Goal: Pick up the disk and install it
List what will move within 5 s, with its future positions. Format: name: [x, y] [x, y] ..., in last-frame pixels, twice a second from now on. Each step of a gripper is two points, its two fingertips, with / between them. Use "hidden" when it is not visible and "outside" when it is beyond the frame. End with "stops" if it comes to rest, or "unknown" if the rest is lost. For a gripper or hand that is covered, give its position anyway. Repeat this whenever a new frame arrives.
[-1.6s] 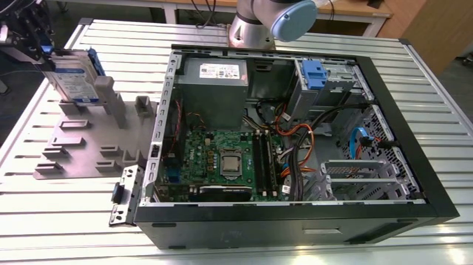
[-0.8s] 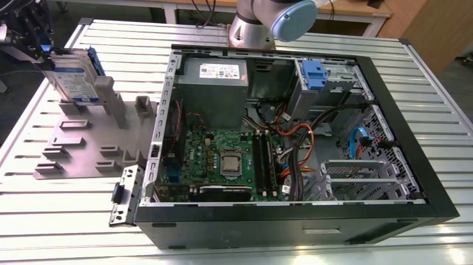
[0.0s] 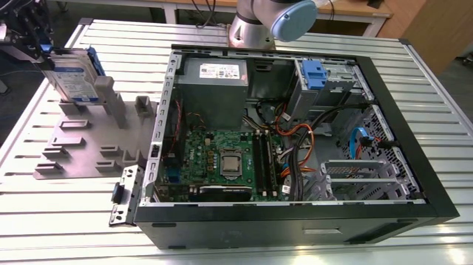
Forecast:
hard disk in blue caddy: [76, 77] [75, 75] [74, 74] [74, 72] [73, 70] [71, 67] [70, 64] [69, 62] [68, 60] stops
gripper: [50, 68]/[55, 59] [49, 67]/[55, 58] [48, 65]/[53, 56] [46, 62]/[52, 53] [44, 59]/[50, 50] [42, 56]/[48, 47] [40, 53]/[46, 44] [39, 50]/[45, 41] [37, 47]/[43, 38] stops

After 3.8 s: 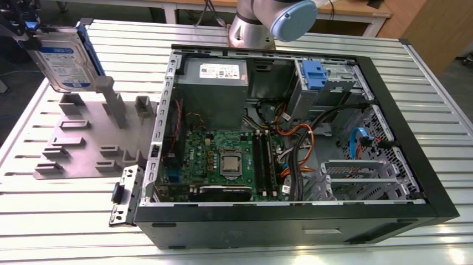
hard disk in blue caddy: [68, 60] [67, 59] [67, 58] [66, 57] [65, 56] [64, 53] [62, 50] [60, 47] [59, 43] [57, 39] [54, 34]
gripper: [37, 48]/[43, 40] [36, 46]/[42, 37] [35, 45]/[42, 37] [35, 45]/[41, 36] [34, 43]/[40, 34] [32, 40]/[39, 31] [30, 36]/[36, 27] [27, 32]/[34, 24] [25, 29]/[32, 20] [22, 25]/[29, 16] [18, 18]/[25, 9]

